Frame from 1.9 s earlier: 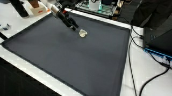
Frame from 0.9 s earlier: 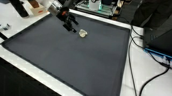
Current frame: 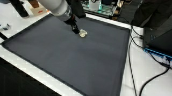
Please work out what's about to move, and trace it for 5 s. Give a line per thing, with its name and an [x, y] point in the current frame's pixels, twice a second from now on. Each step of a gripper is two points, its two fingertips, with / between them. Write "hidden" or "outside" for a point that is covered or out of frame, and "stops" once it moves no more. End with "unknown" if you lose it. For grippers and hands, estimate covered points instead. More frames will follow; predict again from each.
gripper: [75, 23]/[79, 32] [77, 24]/[83, 34] [78, 26]/[85, 36] [81, 25]/[87, 35] [85, 25]/[89, 35] [85, 26]/[90, 36] [85, 27]/[90, 36] [83, 26]/[90, 35] [82, 25]/[92, 32] [78, 21]/[89, 27] [73, 15]/[86, 19]

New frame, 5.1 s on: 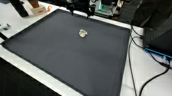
gripper: [73, 14]/[86, 18] [73, 12]/[87, 13] [74, 11]/[88, 12] [75, 22]/[88, 21] [76, 30]/[87, 29] [77, 32]/[87, 31] [80, 33]/[84, 32] [82, 33]/[83, 32] [81, 33]/[83, 32] [77, 32]/[86, 31] [75, 29]/[86, 28]

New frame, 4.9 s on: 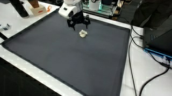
gripper: [75, 30]/[86, 28] [73, 25]/[83, 25] [73, 26]/[80, 26] [75, 27]/[79, 29] [77, 29]/[76, 31] [77, 30]/[76, 32] [78, 30]/[78, 32] [74, 28]/[78, 33] [72, 26]/[79, 33] [72, 27]/[82, 35] [76, 30]/[86, 38]

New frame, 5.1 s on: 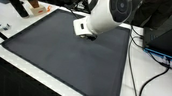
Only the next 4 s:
gripper: [77, 30]/[86, 38] [80, 29]/[88, 37] [82, 26]/[88, 35] [83, 26]/[88, 35] [84, 27]/[90, 36] [83, 28]/[90, 36] [81, 29]/[90, 36] [80, 27]/[92, 33] [77, 20]/[89, 26]

